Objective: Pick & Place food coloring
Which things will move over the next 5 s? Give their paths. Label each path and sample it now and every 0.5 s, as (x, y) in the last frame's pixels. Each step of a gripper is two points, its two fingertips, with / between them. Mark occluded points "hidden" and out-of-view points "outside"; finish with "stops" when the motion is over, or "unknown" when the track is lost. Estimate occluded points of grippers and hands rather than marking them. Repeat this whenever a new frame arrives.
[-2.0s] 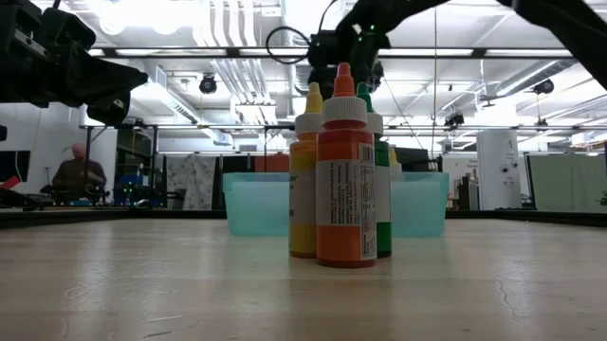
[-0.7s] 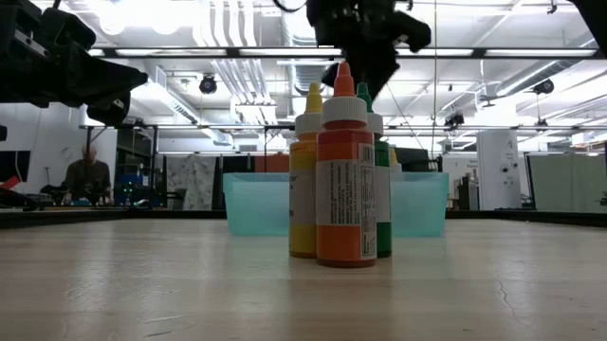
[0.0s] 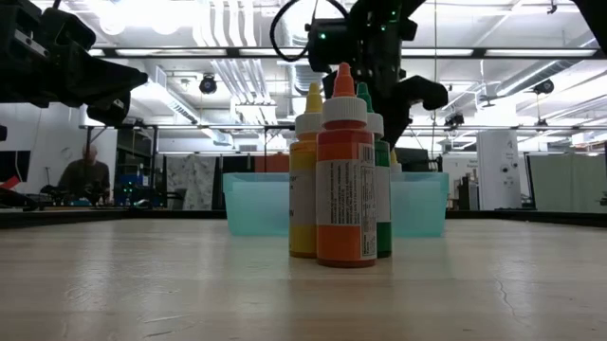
robot's right gripper: (373, 168)/(368, 168) (362, 186)/(357, 186) (366, 188)/(361, 188) (365, 193)/(359, 193) (364, 202)/(358, 202) (367, 208)/(361, 207) (366, 207)/(355, 207) (366, 203)/(355, 202) (355, 180)/(344, 180) (329, 152)/(324, 152) (332, 154)/(332, 155)

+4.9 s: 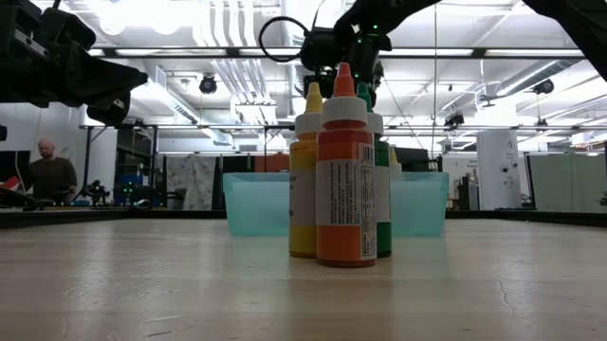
robot's right gripper: (331, 153)/(330, 154) (327, 154)/(334, 157) (314, 156)/(327, 161) (312, 180)/(332, 185) (325, 206)/(345, 208) (326, 212)/(344, 214) (329, 217)/(346, 219) (329, 221)/(345, 222) (333, 221)/(342, 221) (334, 221)/(341, 221) (333, 216)/(335, 216)

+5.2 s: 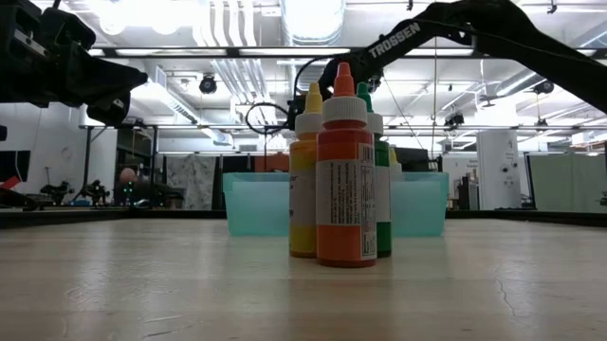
small dark food coloring bottle: hidden hidden (313, 77) (305, 29) (307, 20) (308, 11) (310, 5) (311, 4) (311, 3) (313, 2) (323, 4)
robot's left gripper: (143, 86)/(143, 86) (143, 86)/(143, 86) (143, 86)/(143, 86) (143, 86)/(143, 86) (143, 86)/(143, 86) (144, 77)/(144, 77) outside outside outside outside outside
robot's right gripper: (331, 206)/(332, 206) (313, 138)/(314, 140) (311, 80)/(311, 83) (311, 34)/(310, 38) (309, 27)/(309, 32) (312, 20)/(312, 25) (317, 7)/(317, 12) (316, 7)/(316, 12) (317, 7)/(317, 12) (318, 5)/(318, 10) (331, 8)/(330, 13)

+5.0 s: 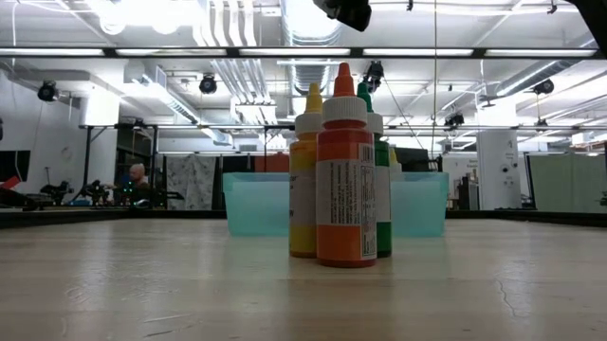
robot's left gripper: outside outside outside/(309, 3) outside outside outside outside outside stops
robot's right gripper: (331, 8)/(330, 13) (332, 8)/(331, 14) outside/(331, 2) outside outside outside outside outside outside outside outside

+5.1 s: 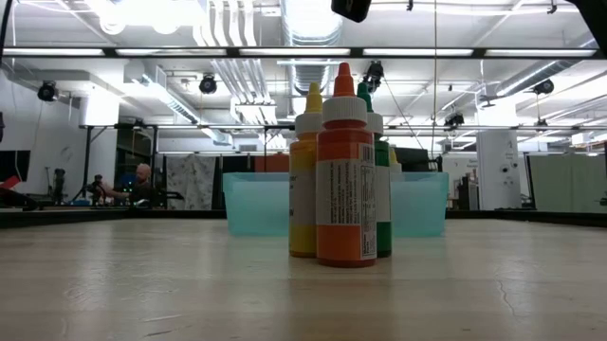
small dark food coloring bottle: hidden hidden (300, 24) (287, 79) (274, 128) (271, 166) hidden hidden hidden hidden hidden
robot's left gripper: outside outside (296, 15)/(295, 14) (289, 72)/(287, 70) (276, 124)/(274, 123) (272, 167)/(269, 166) (271, 183)/(268, 182) (272, 190)/(269, 190) (272, 195)/(269, 195) (272, 197)/(269, 198) (273, 199)/(270, 200)
robot's right gripper: outside outside outside/(354, 9) outside/(356, 20) stops

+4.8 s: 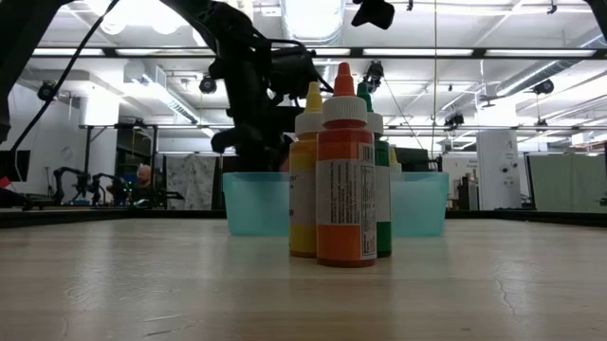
robot's left gripper: (273, 198)/(271, 199) (274, 199)/(271, 199) (274, 199)/(271, 199) (276, 198)/(270, 199) (277, 184)/(272, 184) (263, 156)/(259, 154) (260, 86)/(258, 80) (254, 49)/(253, 40) (245, 31)/(242, 20) outside outside
robot's right gripper: (355, 4)/(354, 23) (355, 4)/(354, 23) (355, 4)/(354, 23) (355, 4)/(354, 23) (355, 4)/(354, 23) (368, 7)/(366, 27) outside/(369, 14) outside outside outside outside/(331, 17)

